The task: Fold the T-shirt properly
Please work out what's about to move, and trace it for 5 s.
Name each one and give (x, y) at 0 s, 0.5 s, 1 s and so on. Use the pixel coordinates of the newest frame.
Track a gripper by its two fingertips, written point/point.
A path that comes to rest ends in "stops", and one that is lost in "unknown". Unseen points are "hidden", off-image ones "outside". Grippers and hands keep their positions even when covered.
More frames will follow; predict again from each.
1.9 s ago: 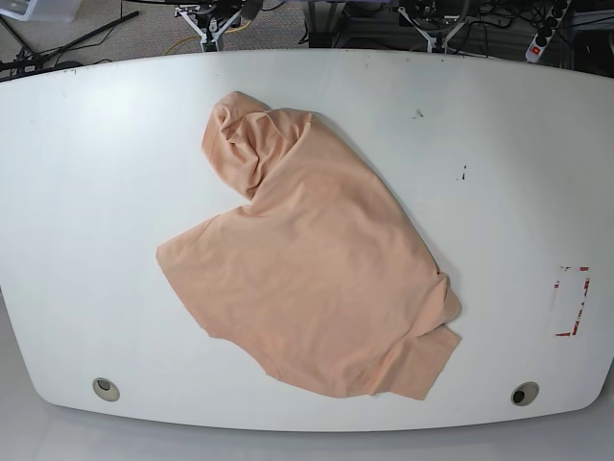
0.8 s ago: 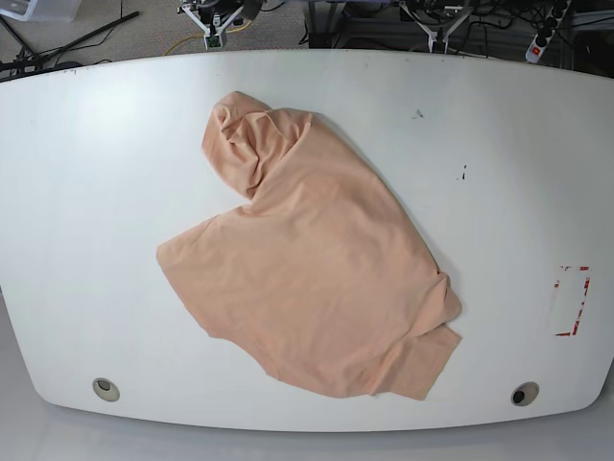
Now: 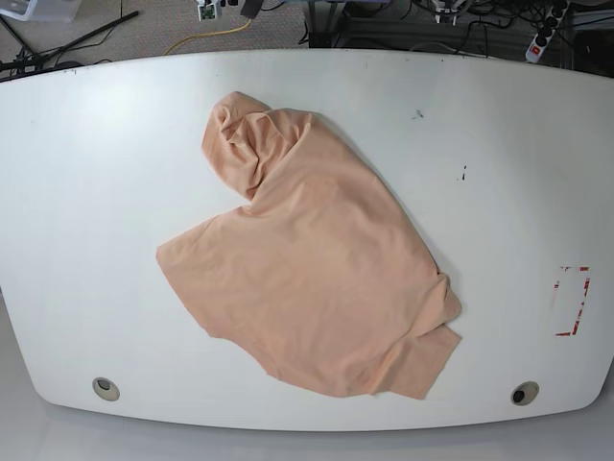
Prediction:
robot's left gripper: outside outside (494, 9)/(456, 3) (508, 19)/(460, 13) (521, 58)/(474, 56) (521, 74)/(473, 73) (523, 80)/(475, 79) (529, 80)/(481, 80) (529, 80)/(481, 80) (528, 80)/(480, 80) (489, 94)/(441, 91)
robot's right gripper: (230, 2)/(222, 2) outside outside (185, 36)/(175, 36) (191, 85)/(177, 86) (205, 146)/(166, 149) (197, 244)/(159, 246) (175, 281)/(142, 278) (182, 282)/(152, 279) (191, 276)/(162, 273) (191, 269)/(190, 269)

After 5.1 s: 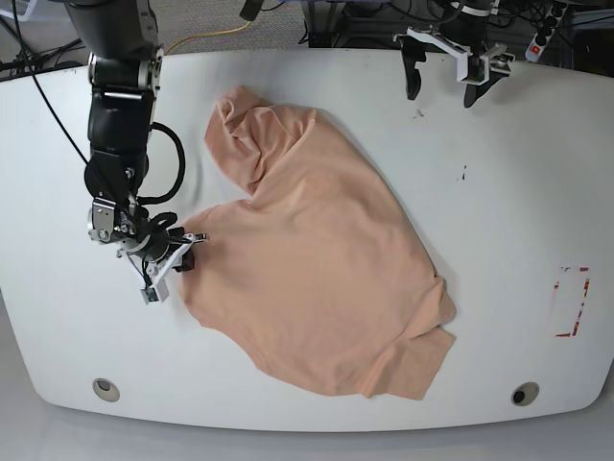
peach T-shirt: (313, 260) (290, 271) (262, 294) (277, 318) (323, 358) (329, 359) (336, 360) (340, 360) (332, 356) (322, 350) (328, 353)
robot's left gripper: (473, 99)/(423, 94) (398, 124)/(351, 107) (378, 129)/(331, 109) (373, 145)/(325, 124) (364, 160)/(317, 138) (366, 202)/(319, 182) (427, 257)/(382, 247) (405, 268)/(363, 262) (375, 274)/(345, 269) (363, 275)/(362, 275) (408, 271)/(406, 270)
robot's right gripper: (191, 265)/(190, 265) (192, 340)/(190, 341) (212, 443)/(210, 444) outside outside outside outside outside outside outside outside

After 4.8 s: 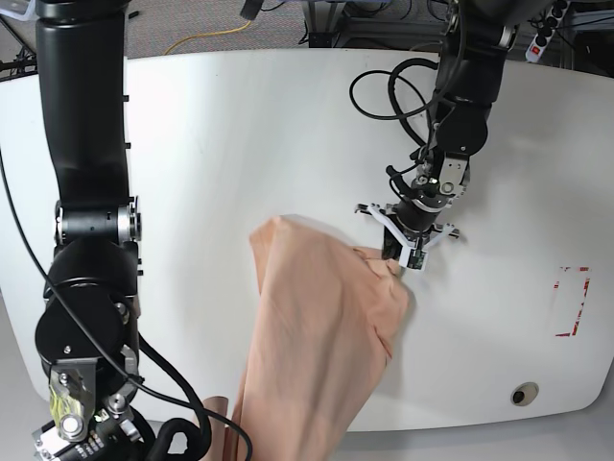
peach T-shirt: (316, 346) (346, 363) (376, 380) (407, 398) (385, 370) (357, 314) (355, 256) (364, 214) (362, 198) stops
robot's left gripper: (387, 264)/(386, 264) (462, 292)/(461, 292) (554, 337)/(553, 337) outside outside outside (604, 220)/(603, 220) (605, 162)/(604, 161) (608, 153)/(607, 153) (598, 153)/(597, 153) (599, 152)/(598, 152)
robot's right gripper: outside outside outside outside outside (135, 425)/(133, 426) (138, 307)/(136, 307) (150, 218)/(148, 218) (158, 187)/(145, 187) (186, 213)/(141, 220) (240, 265)/(200, 278)

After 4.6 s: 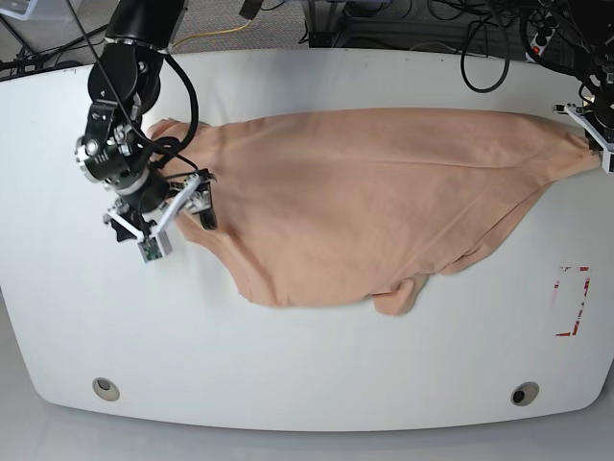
peach T-shirt: (361, 193) (361, 193) (361, 193) (361, 193) (362, 192) (360, 199) (352, 217) (328, 283) (359, 377) (261, 353) (177, 331)
robot's left gripper: (598, 153)/(597, 153) (599, 152)/(598, 152) (598, 152)/(597, 152) (598, 152)/(597, 152) (598, 152)/(597, 152) (598, 154)/(597, 153) (586, 204)/(584, 204) (596, 285)/(595, 285) outside outside outside
robot's right gripper: (203, 227)/(159, 238) (249, 276)/(210, 289) (264, 295)/(230, 307) (273, 287)/(240, 297) (297, 285)/(268, 295) (273, 288)/(271, 289) (243, 329)/(240, 331) (200, 407)/(196, 409) outside outside (112, 446)/(109, 448)

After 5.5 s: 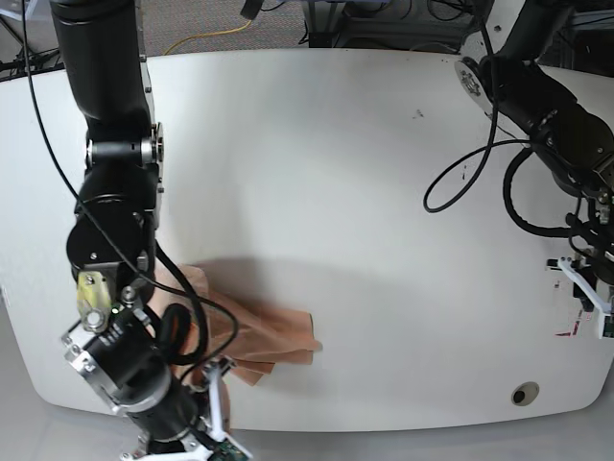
peach T-shirt: (216, 335) (317, 371) (405, 367) (328, 283) (328, 264) (327, 263) (326, 261) (325, 262) (317, 276) (337, 327) (358, 344)
robot's left gripper: (599, 313)/(582, 311) outside outside outside (554, 268)/(522, 260) (501, 261)/(472, 256) (485, 257)/(458, 253) (468, 249)/(458, 247) (489, 275)/(488, 275) (546, 329)/(545, 329) outside
robot's right gripper: (186, 458)/(183, 459) outside outside outside (268, 393)/(264, 396) (265, 378)/(262, 381) (265, 376)/(262, 379) (243, 382)/(239, 384) (211, 394)/(207, 396) outside outside

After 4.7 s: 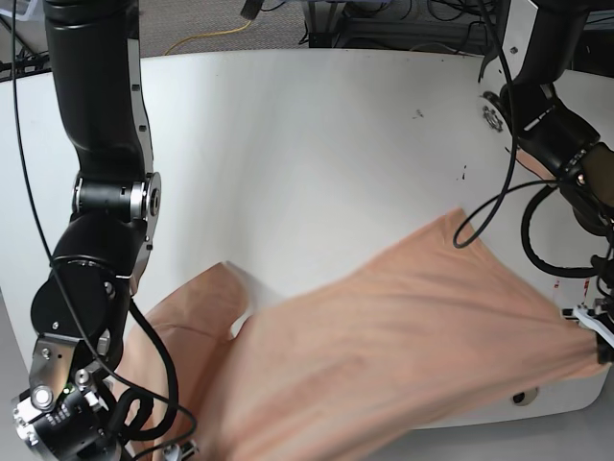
peach T-shirt: (353, 355) (360, 337) (368, 319) (387, 256) (402, 220) (399, 190) (397, 171) stops
robot's left gripper: (591, 355)/(589, 355) outside outside outside outside outside outside/(600, 126) outside/(605, 145) outside outside/(596, 194) (587, 238)/(551, 237)
robot's right gripper: outside outside (169, 446)/(165, 449) (159, 318)/(156, 319) (180, 225)/(176, 226) (182, 166)/(175, 167) (192, 126)/(151, 133) (198, 194)/(156, 202) (223, 188)/(186, 193) (213, 199)/(211, 199) (204, 201)/(202, 202)

